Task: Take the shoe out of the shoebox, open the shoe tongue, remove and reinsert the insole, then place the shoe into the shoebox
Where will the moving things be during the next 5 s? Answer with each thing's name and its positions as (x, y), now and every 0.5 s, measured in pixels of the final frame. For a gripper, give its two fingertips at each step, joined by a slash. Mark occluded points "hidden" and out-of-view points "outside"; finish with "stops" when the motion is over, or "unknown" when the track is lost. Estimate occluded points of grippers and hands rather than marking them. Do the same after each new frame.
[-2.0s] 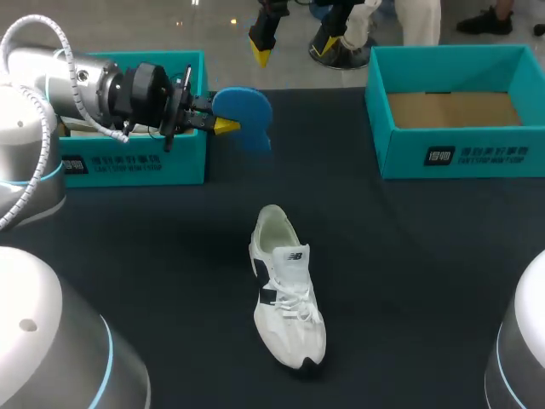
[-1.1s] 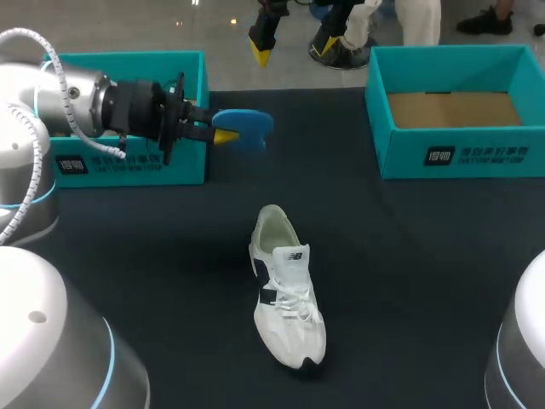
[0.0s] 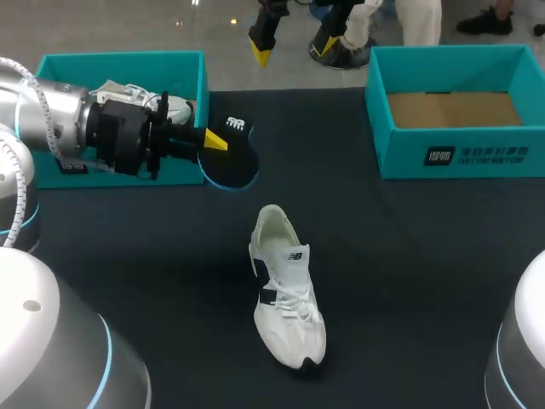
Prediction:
robot's left gripper: (225, 149)/(225, 152) (225, 150)/(224, 153) (212, 152)/(212, 154) (223, 147)/(223, 149) stops
robot's right gripper: (262, 63)/(314, 52) (262, 63)/(314, 52) (262, 63)/(314, 52) (262, 63)/(314, 52) (262, 63)/(314, 52) (259, 44)/(310, 43) (274, 43)/(316, 67) (285, 72)/(322, 96) (277, 101)/(309, 124) (278, 100)/(308, 125) (267, 118)/(289, 143)

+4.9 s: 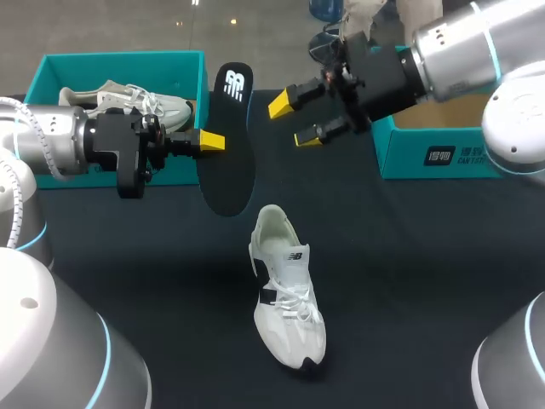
black and blue insole: (228, 144) (228, 144) (228, 144) (228, 144) (226, 141) (230, 145) (243, 146) (259, 146) stops
robot's left gripper: (223, 144)/(223, 146) (223, 144)/(223, 146) (223, 144)/(223, 146) (223, 144)/(223, 146) (222, 143)/(222, 145) (221, 143)/(221, 145) (209, 130)/(208, 159) (194, 130)/(188, 172) (195, 130)/(188, 172) (167, 133)/(152, 180) (167, 149)/(145, 195)
robot's right gripper: (270, 115)/(294, 139) (248, 122)/(268, 147) (223, 116)/(245, 142) (220, 124)/(237, 147) (226, 136)/(228, 139) (228, 138)/(229, 140) (247, 147)/(248, 148) (262, 145)/(263, 146) stops

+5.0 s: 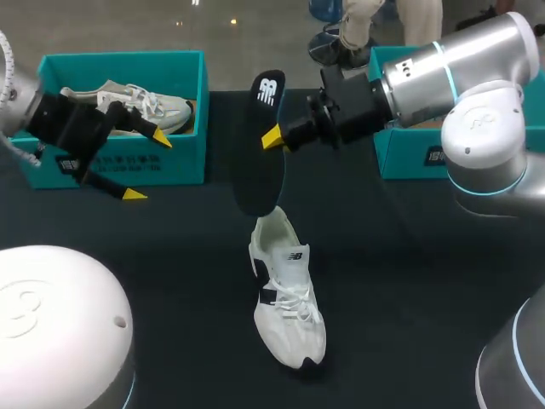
black and blue insole: (261, 147) (261, 147) (261, 147) (268, 148) (276, 148) (279, 154) (279, 163) (278, 173) (272, 176) (271, 183) (270, 191)
robot's left gripper: (167, 149)/(145, 195) (170, 150)/(145, 191) (146, 176)/(130, 210) (125, 196)/(113, 230) stops
robot's right gripper: (263, 145)/(264, 146) (263, 145)/(264, 146) (263, 145)/(264, 146) (263, 145)/(264, 146) (273, 146)/(274, 147) (285, 151)/(285, 152) (282, 169)/(283, 170) (282, 172)/(282, 173) (274, 174)/(275, 175) (271, 177)/(272, 178) (273, 192)/(273, 192)

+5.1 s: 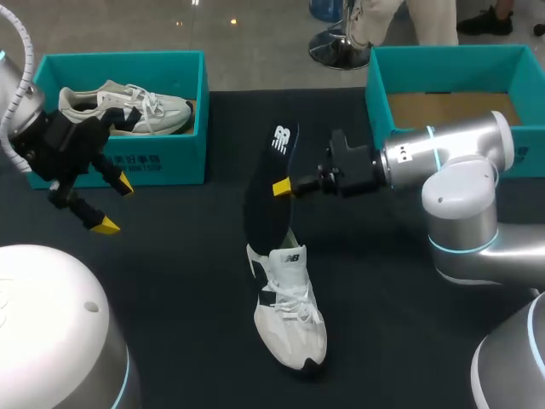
black and blue insole: (270, 193) (276, 189) (277, 187) (276, 197) (274, 206) (274, 215) (276, 223) (278, 231) (279, 239) stops
robot's right gripper: (273, 192)/(274, 192) (279, 188)/(279, 188) (279, 186)/(279, 187) (275, 198)/(276, 198) (274, 205)/(274, 206) (276, 214)/(276, 214) (278, 223)/(278, 223) (280, 233)/(280, 233) (280, 241)/(281, 241) (278, 228)/(284, 229) (283, 224)/(283, 224)

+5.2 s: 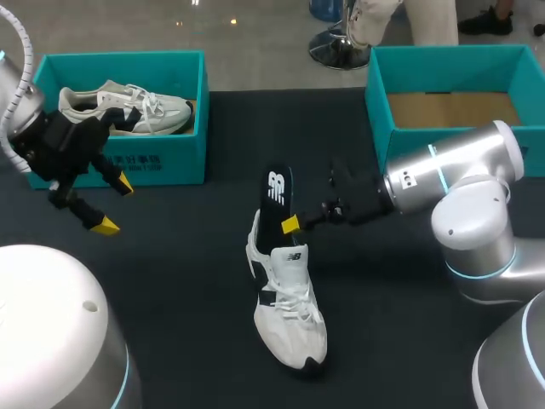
black and blue insole: (278, 241) (278, 255) (278, 255) (278, 255) (278, 257) (279, 266) (279, 269) (279, 271) (280, 276) (281, 280) (283, 285)
robot's right gripper: (283, 230)/(283, 231) (281, 248)/(281, 248) (280, 241)/(284, 242) (283, 228)/(284, 228) (283, 235)/(283, 235) (282, 253)/(282, 254) (279, 241)/(283, 243) (279, 231)/(280, 231) (279, 250)/(280, 250) (278, 252)/(282, 254) (281, 239)/(286, 241)

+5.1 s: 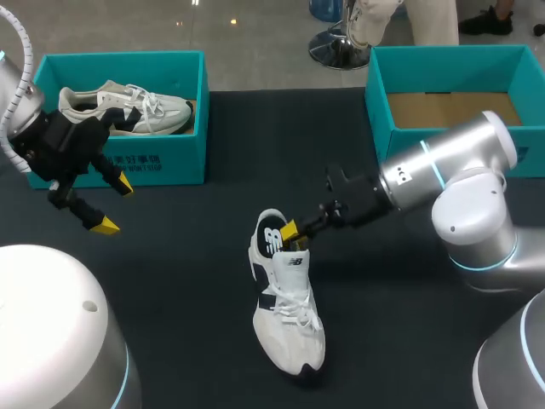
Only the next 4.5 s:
black and blue insole: (283, 286) (284, 291) (285, 295) (285, 295) stops
robot's right gripper: (282, 237)/(286, 239) (284, 235)/(284, 235) (283, 248)/(283, 248) (284, 250)/(286, 251) (280, 235)/(288, 238) (281, 218)/(294, 222) (275, 209)/(301, 217) (269, 208)/(309, 217) (267, 210)/(310, 216) (262, 211)/(300, 213)

